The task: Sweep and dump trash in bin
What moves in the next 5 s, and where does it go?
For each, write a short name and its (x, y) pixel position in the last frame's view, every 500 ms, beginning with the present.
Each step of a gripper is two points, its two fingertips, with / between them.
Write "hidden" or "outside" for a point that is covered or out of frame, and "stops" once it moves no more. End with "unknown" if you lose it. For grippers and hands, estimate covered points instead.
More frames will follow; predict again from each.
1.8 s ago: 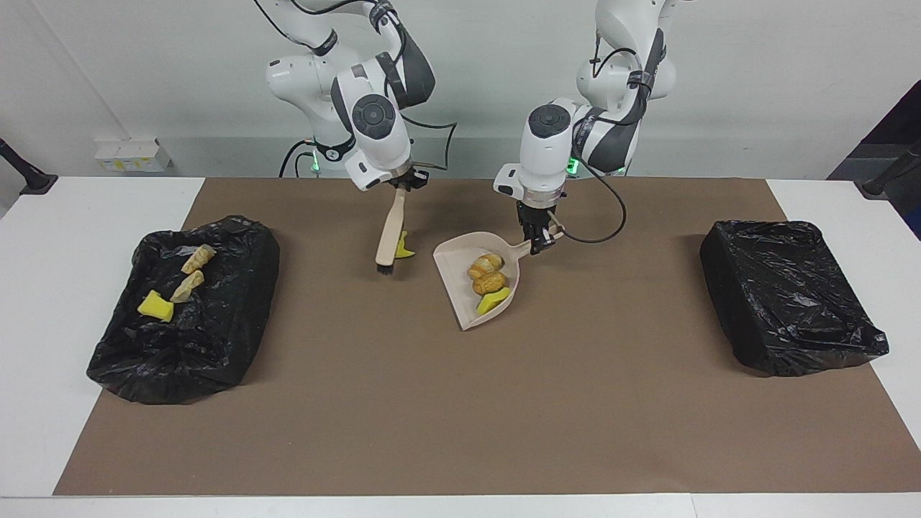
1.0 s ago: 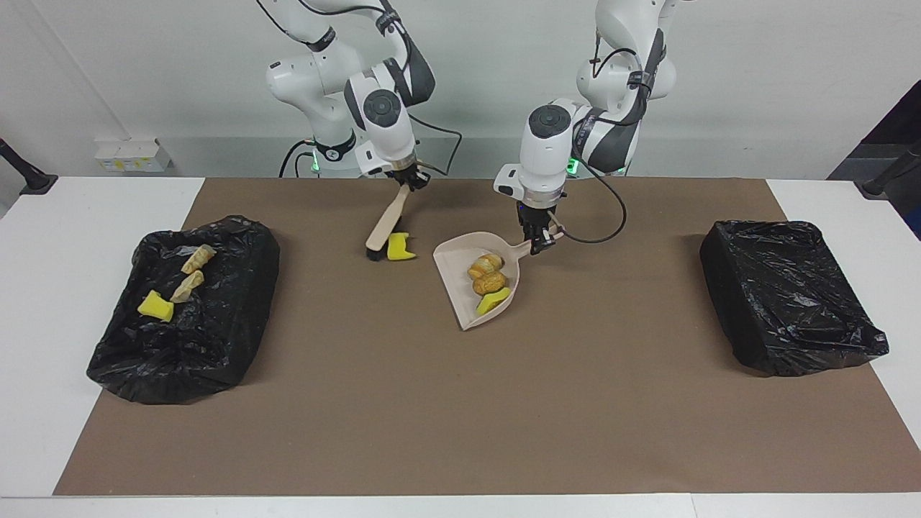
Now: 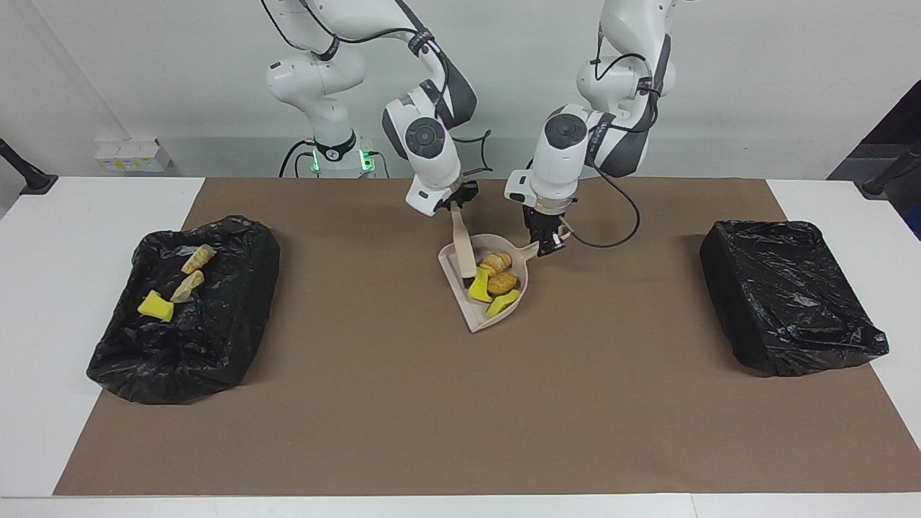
beige hand brush: (462, 243) (437, 235) (447, 225) (468, 219) (481, 220) stops
beige dustpan: (486, 279) (501, 293) (531, 310) (630, 321) (747, 293) (813, 265) (829, 243) (827, 239) (845, 241) (830, 257) (770, 282)
yellow sponge piece: (479, 286) (488, 307) (524, 327) (628, 346) (749, 321) (811, 288) (813, 267) (784, 275) (770, 290) (768, 294) hidden
yellow sponge piece: (502, 302) (524, 316) (563, 330) (673, 335) (790, 304) (856, 277) (864, 262) (827, 272) (797, 289) hidden (792, 292)
striped bread piece: (495, 265) (502, 279) (529, 298) (613, 313) (720, 288) (787, 257) (806, 235) (776, 243) (749, 249) stops
brown bread roll: (502, 283) (515, 298) (549, 313) (646, 321) (758, 291) (825, 263) (838, 245) (800, 257) (763, 276) (757, 279) hidden
robot's left gripper: (534, 246)/(541, 255) (543, 252)/(552, 261) (560, 264)/(570, 272) (636, 261)/(651, 265) (733, 231)/(748, 233) (808, 201)/(824, 204) (860, 176)/(877, 180) (867, 176)/(883, 182) (893, 172)/(910, 179) (896, 181)/(916, 187) (801, 215)/(819, 221)
robot's right gripper: (450, 209)/(459, 206) (418, 197)/(428, 195) (433, 189)/(443, 187) (461, 186)/(470, 186) (467, 193)/(482, 192) (448, 179)/(485, 178) (389, 176)/(433, 170) (320, 185)/(368, 180) (272, 189)/(323, 188) (212, 194)/(263, 194) (201, 195)/(253, 196)

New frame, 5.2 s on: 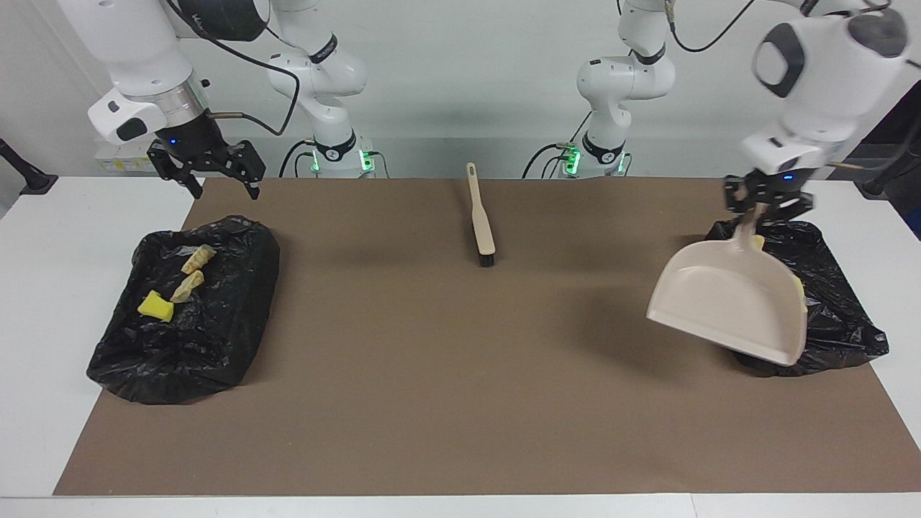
beige dustpan: (731, 294) (598, 315) (508, 332) (484, 339) stops
robot's left gripper: (735, 226)/(752, 230) (582, 251)/(597, 252) (483, 279)/(496, 279) (472, 286)/(485, 286) (464, 289)/(491, 287) (511, 298)/(550, 289) (570, 291)/(612, 284) (649, 249)/(694, 244) (696, 195)/(744, 189) (694, 170)/(742, 168) (706, 169)/(755, 169)

